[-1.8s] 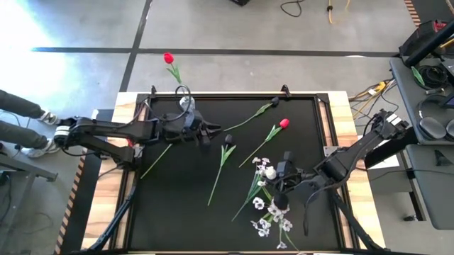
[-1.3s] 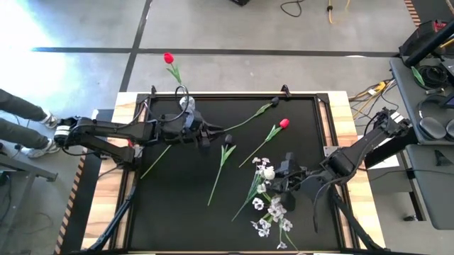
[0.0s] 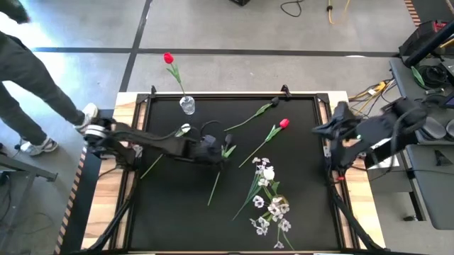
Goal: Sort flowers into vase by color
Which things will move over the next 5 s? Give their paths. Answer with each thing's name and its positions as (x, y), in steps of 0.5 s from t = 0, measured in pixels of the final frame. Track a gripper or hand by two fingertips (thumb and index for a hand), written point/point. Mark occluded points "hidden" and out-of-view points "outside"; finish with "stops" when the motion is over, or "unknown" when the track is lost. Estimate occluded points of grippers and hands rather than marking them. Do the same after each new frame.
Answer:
black tulip: (221, 166) (221, 166) (213, 147) (202, 125) (192, 103) (182, 86) (172, 69) (176, 71) (180, 77) (182, 80) (183, 77)
left gripper: (228, 159)/(226, 164) (238, 146)/(230, 152) (228, 128)/(221, 133) (212, 109)/(208, 113) (198, 91)/(195, 95) (185, 80)/(185, 83) (172, 68)/(175, 71) (175, 70)/(177, 73) (179, 75)/(181, 78) (180, 80)/(184, 84) (183, 81)/(189, 89)
right gripper: (312, 129)/(313, 132) (327, 117)/(328, 120) (329, 111)/(329, 114) (327, 107)/(327, 110) (325, 104)/(325, 107) (323, 105)/(323, 107) (321, 105)/(321, 108) stops
human hand: outside outside outside outside (36, 27)/(39, 26) (60, 44)/(58, 46) (84, 61)/(77, 65) (154, 41)/(148, 45) (233, 27)/(228, 31) (294, 10)/(289, 14) (299, 4)/(294, 6)

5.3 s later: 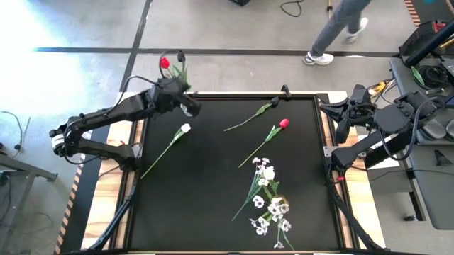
white blossom sprig: (254, 184) (254, 184) (254, 184) (254, 184) (254, 184) (262, 191) stops
left gripper: (185, 86)/(192, 96) (203, 109)/(206, 119) (221, 132)/(221, 143) (239, 154)/(235, 166) (253, 182)/(247, 196) (259, 191)/(253, 203) (257, 191)/(253, 201) (251, 193)/(247, 203) (245, 195)/(241, 204) (240, 195)/(236, 204) (240, 194)/(235, 203)
right gripper: (319, 106)/(319, 108) (318, 107)/(318, 110) (318, 109)/(318, 112) (317, 110)/(317, 113) (316, 115)/(316, 118) stops

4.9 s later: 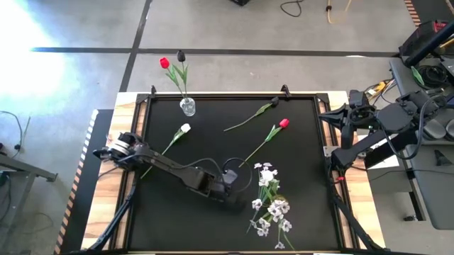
white blossom sprig: (261, 191) (261, 191) (260, 191) (256, 187) (248, 174) (236, 163) (226, 147) (229, 125) (244, 106) (259, 87) (267, 78)
left gripper: (238, 194)/(233, 203) (248, 191)/(243, 202) (258, 189)/(252, 200) (258, 187)/(255, 194) (251, 176)/(250, 179) (239, 166)/(238, 168) (227, 150)/(226, 153) (226, 130)/(225, 133) (239, 113)/(239, 115) (253, 95)/(253, 98) (261, 87)/(261, 90)
right gripper: (319, 115)/(319, 118) (317, 116)/(317, 119) (316, 116)/(316, 119) (316, 116)/(316, 119) (317, 114)/(317, 117) (323, 109)/(323, 112) (324, 106)/(324, 108) (315, 107)/(314, 110) (298, 111)/(296, 115) (281, 115)/(278, 120) (273, 116)/(270, 123)

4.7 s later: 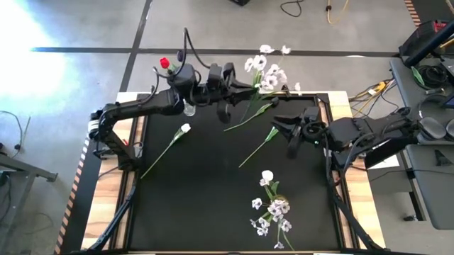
white blossom sprig: (265, 79) (268, 77) (270, 75) (270, 74) (268, 73) (267, 74) (266, 74) (270, 73) (281, 77) (289, 89) (296, 109)
left gripper: (258, 89)/(258, 91) (263, 87)/(263, 90) (265, 85)/(265, 88) (265, 84)/(265, 87) (263, 85)/(263, 88) (262, 87)/(262, 90) (260, 87)/(260, 90) (261, 85)/(261, 89) (263, 86)/(261, 92) (259, 92)/(258, 99) (243, 96)/(242, 102)
right gripper: (274, 117)/(271, 123) (272, 116)/(269, 123) (272, 115)/(269, 124) (275, 115)/(271, 124) (265, 113)/(262, 122) (255, 110)/(253, 119) (259, 99)/(254, 105) (256, 97)/(255, 100) (266, 95)/(265, 98) (277, 108)/(276, 110) (286, 127)/(286, 129)

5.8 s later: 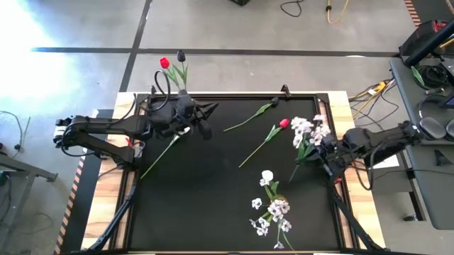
white blossom sprig: (306, 141) (297, 153) (287, 165) (277, 176) (273, 174) (271, 173) (270, 176) (270, 183) stops
white blossom sprig: (273, 219) (273, 219) (272, 219) (272, 219) (272, 219) (272, 219) (275, 220) (283, 222) (288, 224) stops
left gripper: (218, 103)/(218, 106) (216, 102)/(216, 105) (215, 102)/(215, 105) (214, 102)/(214, 105) (214, 103)/(214, 106) (215, 104)/(215, 107) (216, 106)/(216, 108) (215, 106)/(215, 108) (218, 104)/(218, 106) (226, 99)/(226, 101) (232, 94)/(232, 97)
right gripper: (302, 157)/(302, 160) (294, 168)/(294, 170) (286, 178)/(286, 181) (278, 188)/(278, 191) (276, 189)/(276, 195) (278, 185)/(279, 195) (280, 187)/(281, 194) (283, 188)/(283, 195) (289, 184)/(289, 190) (298, 173)/(298, 177) (309, 156)/(309, 159)

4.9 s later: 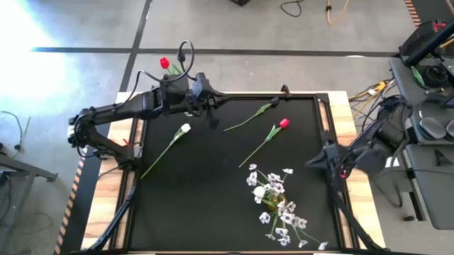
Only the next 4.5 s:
left gripper: (232, 95)/(232, 98) (233, 95)/(233, 98) (236, 106)/(235, 109) (243, 114)/(240, 119) (249, 122)/(246, 128) (256, 130)/(252, 137) (272, 130)/(267, 142) (271, 132)/(267, 140) (270, 133)/(268, 136) (267, 127)/(266, 130)
right gripper: (305, 164)/(306, 166) (317, 134)/(318, 137) (321, 115)/(321, 118) (309, 112)/(309, 115) (298, 108)/(298, 111) (287, 105)/(287, 108) stops

